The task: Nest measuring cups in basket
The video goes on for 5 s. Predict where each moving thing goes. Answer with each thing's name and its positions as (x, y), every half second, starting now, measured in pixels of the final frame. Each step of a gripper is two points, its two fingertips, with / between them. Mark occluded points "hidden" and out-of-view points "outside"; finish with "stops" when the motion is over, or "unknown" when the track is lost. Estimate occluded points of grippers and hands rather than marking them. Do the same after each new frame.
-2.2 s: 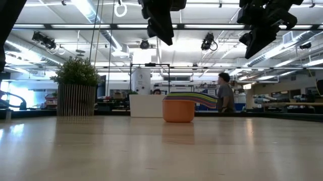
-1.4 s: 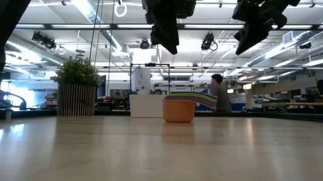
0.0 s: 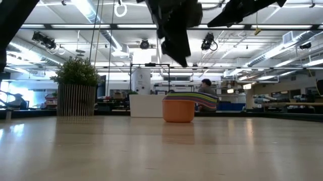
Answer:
robot's left gripper: (185, 66)/(188, 55) (185, 75)/(191, 69) (183, 83)/(188, 79) (182, 96)/(187, 93) (182, 100)/(187, 100) (180, 100)/(186, 101) (182, 100)/(186, 100) (182, 102)/(187, 105) stops

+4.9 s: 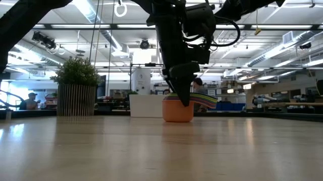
robot's right gripper: (206, 22)/(206, 22) (206, 22)/(206, 22) (205, 20)/(205, 21) (204, 17)/(204, 17) (217, 33)/(217, 33) (236, 44)/(235, 44) (239, 46)/(239, 46) (239, 46)/(239, 46) (240, 45)/(240, 45) (245, 41)/(245, 41) (247, 38)/(246, 38)

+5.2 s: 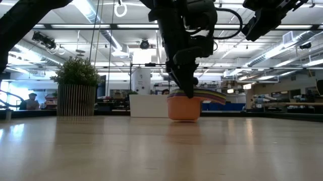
robot's left gripper: (189, 97)/(190, 97) (189, 97)/(189, 97) (188, 96)/(190, 96) (185, 94)/(187, 94) (189, 82)/(190, 81) (188, 82)/(189, 81) (190, 81)/(190, 80) (192, 80)/(192, 80) (193, 80)/(195, 79) (190, 81)/(193, 79) (196, 78)/(199, 76)
robot's right gripper: (247, 38)/(247, 38) (251, 38)/(250, 39) (251, 38)/(250, 39) (251, 38)/(250, 39) (252, 41)/(251, 41) (276, 49)/(276, 49) (269, 47)/(268, 48) (249, 39)/(249, 40) (230, 24)/(229, 25) (221, 12)/(220, 13) (219, 9)/(219, 9)

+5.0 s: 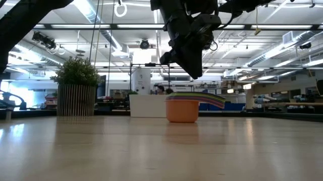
robot's left gripper: (196, 78)/(199, 76) (191, 83)/(196, 82) (185, 89)/(200, 88) (182, 86)/(198, 88) (180, 87)/(195, 88) (180, 83)/(194, 87) (183, 82)/(198, 86) (184, 83)/(201, 85) stops
robot's right gripper: (219, 9)/(219, 9) (219, 9)/(218, 9) (219, 8)/(218, 8) (219, 8)/(218, 8) (219, 8)/(218, 8) (219, 8)/(218, 8) (219, 8)/(218, 8) (219, 7)/(218, 8) (219, 8)/(218, 8) (219, 6)/(219, 6) (227, 25)/(227, 26)

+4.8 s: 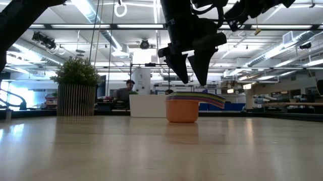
robot's left gripper: (186, 83)/(203, 85) (186, 83)/(203, 85) (201, 79)/(221, 77) (211, 77)/(232, 72) (191, 88)/(203, 85) (190, 89)/(202, 86) (191, 89)/(203, 85) (191, 89)/(204, 85) (186, 90)/(198, 92) (182, 99)/(194, 102) (191, 97)/(204, 99)
robot's right gripper: (225, 15)/(224, 16) (227, 29)/(226, 30) stops

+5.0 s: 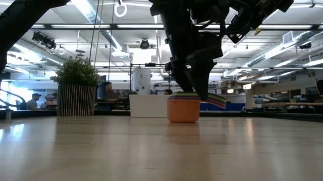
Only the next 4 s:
robot's left gripper: (191, 97)/(204, 99) (187, 101)/(199, 106) (187, 102)/(199, 107) (187, 102)/(197, 107) (187, 102)/(195, 107) (188, 103)/(195, 107) (187, 104)/(194, 107) stops

